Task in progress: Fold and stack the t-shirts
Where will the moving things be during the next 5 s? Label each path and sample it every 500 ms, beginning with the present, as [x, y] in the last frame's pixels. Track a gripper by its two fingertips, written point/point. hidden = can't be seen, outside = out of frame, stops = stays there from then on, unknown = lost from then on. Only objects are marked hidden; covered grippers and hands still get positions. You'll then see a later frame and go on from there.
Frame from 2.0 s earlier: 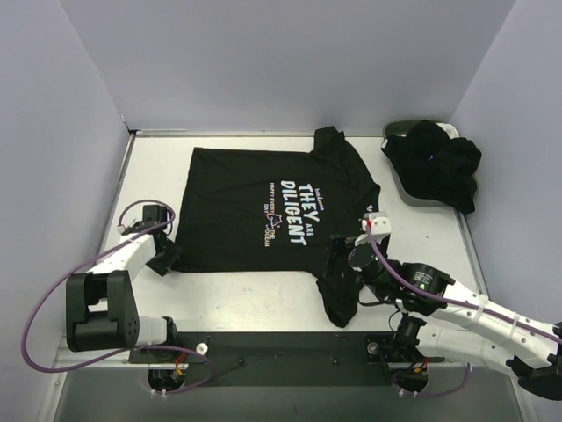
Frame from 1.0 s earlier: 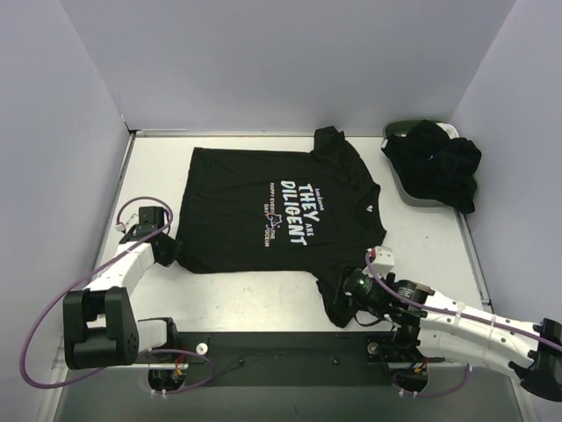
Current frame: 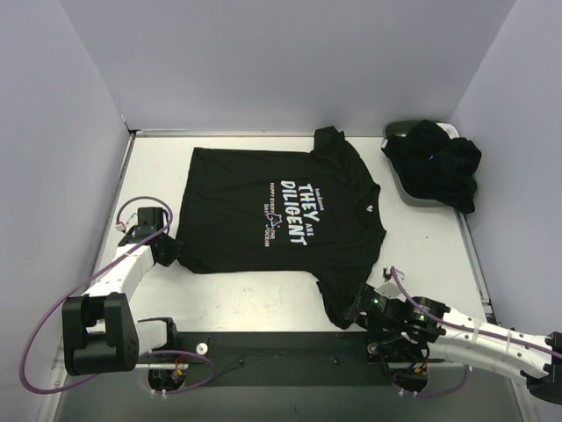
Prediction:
left gripper: [176, 258]/[179, 254] [176, 258]/[179, 254] [175, 259]/[178, 255] [174, 259]/[177, 255] [174, 259]/[177, 255] [174, 259]/[177, 255] [174, 259]/[177, 255] [169, 268]/[182, 253] [166, 281]/[190, 254] [168, 285]/[193, 258] [168, 283]/[190, 259]
right gripper: [347, 321]/[362, 285] [339, 319]/[357, 287] [349, 322]/[361, 292] [355, 318]/[362, 294] [353, 320]/[362, 292] [345, 320]/[354, 292] [347, 320]/[357, 295] stops

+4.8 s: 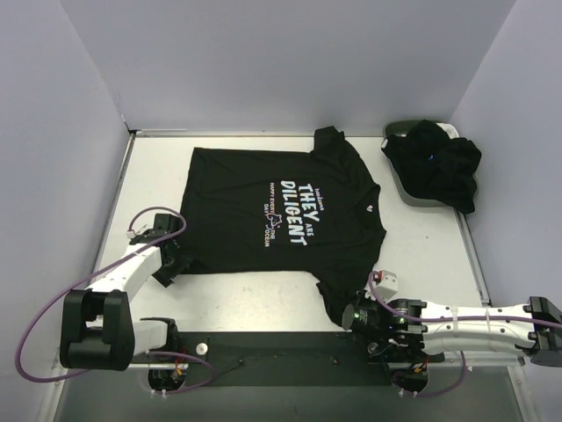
left gripper: [167, 287]/[191, 259] [170, 277]/[186, 259] [173, 266]/[180, 258] [166, 252]/[169, 247] [163, 247]/[166, 242] [168, 247]/[170, 242] [170, 238]/[172, 234] [171, 235]/[173, 230] [171, 233]/[174, 229] [171, 236]/[174, 231] [173, 238]/[175, 233]
right gripper: [347, 318]/[357, 295] [351, 312]/[358, 297] [356, 301]/[361, 293] [373, 283]/[376, 278] [392, 273]/[394, 267] [392, 262]/[394, 256] [375, 242]/[378, 236] [375, 231]/[377, 226] [375, 222]/[376, 217] [385, 221]/[386, 216] [392, 223]/[393, 218]

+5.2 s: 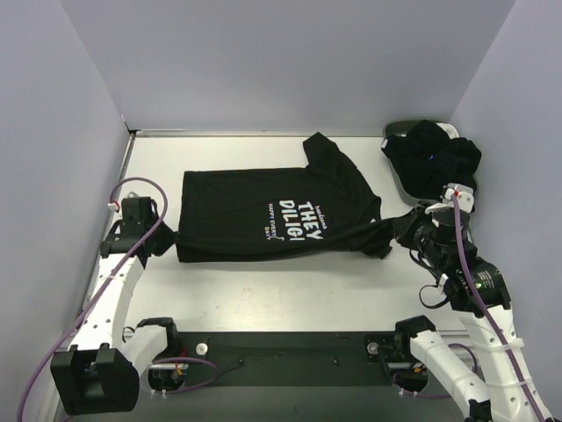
left gripper: [175, 238]/[177, 234] [187, 242]/[189, 237] [186, 241]/[188, 236] [183, 237]/[186, 233] [182, 235]/[185, 231] [182, 233]/[186, 228] [182, 227]/[185, 223] [180, 222]/[183, 217] [176, 220]/[180, 215] [175, 218]/[179, 214] [174, 214]/[177, 209]
right gripper: [392, 227]/[393, 222] [387, 230]/[388, 224] [378, 217]/[378, 212] [369, 201]/[367, 196] [359, 191]/[356, 187] [355, 191]/[351, 187] [355, 188]/[351, 185] [355, 187]/[351, 183] [357, 186]/[353, 183] [362, 188]/[358, 184] [366, 186]/[364, 182]

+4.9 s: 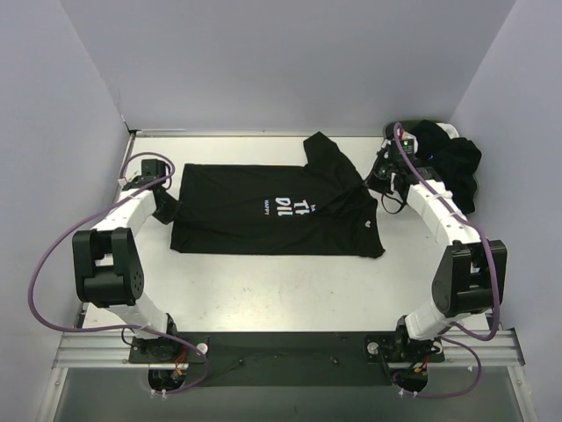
black printed t-shirt: [281, 206] [281, 206] [281, 206] [281, 206] [281, 206] [281, 206] [283, 208] [285, 217] [284, 229] stops
left gripper: [174, 214]/[177, 209] [174, 214]/[177, 209] [162, 231]/[185, 201] [159, 233]/[186, 200] [183, 232]/[212, 204] [199, 234]/[229, 213] [195, 247]/[224, 228] [185, 266]/[213, 249] [179, 284]/[208, 267] [219, 273]/[249, 257] [255, 262]/[284, 246]
right gripper: [366, 186]/[364, 182] [366, 186]/[364, 182] [361, 183]/[355, 178] [357, 183]/[334, 174] [350, 203]/[318, 197] [349, 226]/[316, 222] [353, 241]/[320, 236] [358, 255]/[327, 249] [367, 271]/[338, 262] [382, 268]/[361, 257] [389, 275]/[372, 265]

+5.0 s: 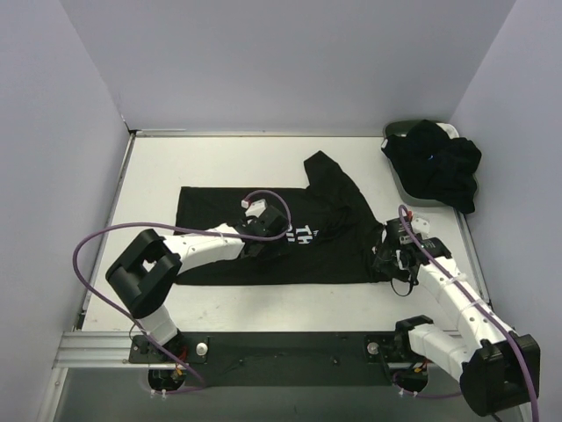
left gripper: [257, 262]/[286, 245] [274, 253]/[292, 243] [277, 251]/[292, 241] [277, 252]/[292, 242] [276, 253]/[292, 242] [276, 253]/[292, 243] [276, 253]/[292, 243] [275, 254]/[291, 243] [273, 258]/[289, 248] [272, 259]/[287, 249] [266, 262]/[283, 252]
right gripper: [390, 276]/[372, 266] [397, 283]/[380, 271] [399, 288]/[383, 273] [398, 286]/[383, 272] [397, 283]/[383, 270] [397, 282]/[383, 269] [394, 285]/[381, 271] [390, 282]/[384, 274] [397, 274]/[389, 266] [417, 281]/[393, 260] [393, 259]/[363, 239]

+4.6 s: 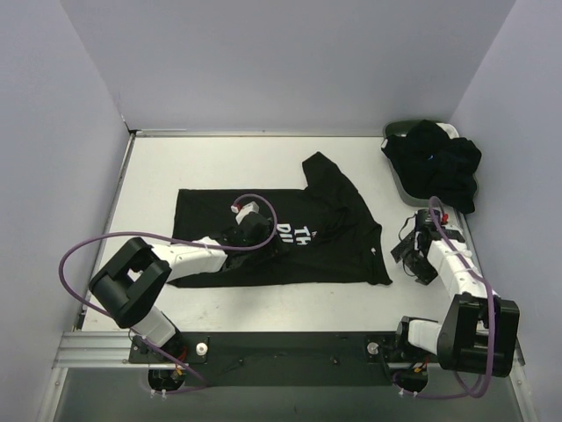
left gripper: [271, 259]/[287, 250] [264, 262]/[281, 253] [256, 265]/[275, 254] [248, 265]/[271, 252] [245, 266]/[269, 251] [245, 266]/[268, 251] [243, 266]/[267, 251] [243, 266]/[267, 251] [244, 266]/[267, 251] stops
right gripper: [423, 283]/[393, 258] [381, 249]/[352, 232] [349, 227]/[319, 215] [337, 232]/[308, 221] [338, 236]/[311, 229] [334, 236]/[315, 229] [329, 234]/[321, 228] [325, 231]/[319, 226] [320, 226]/[316, 223] [315, 217]/[310, 213] [316, 210]/[301, 205]

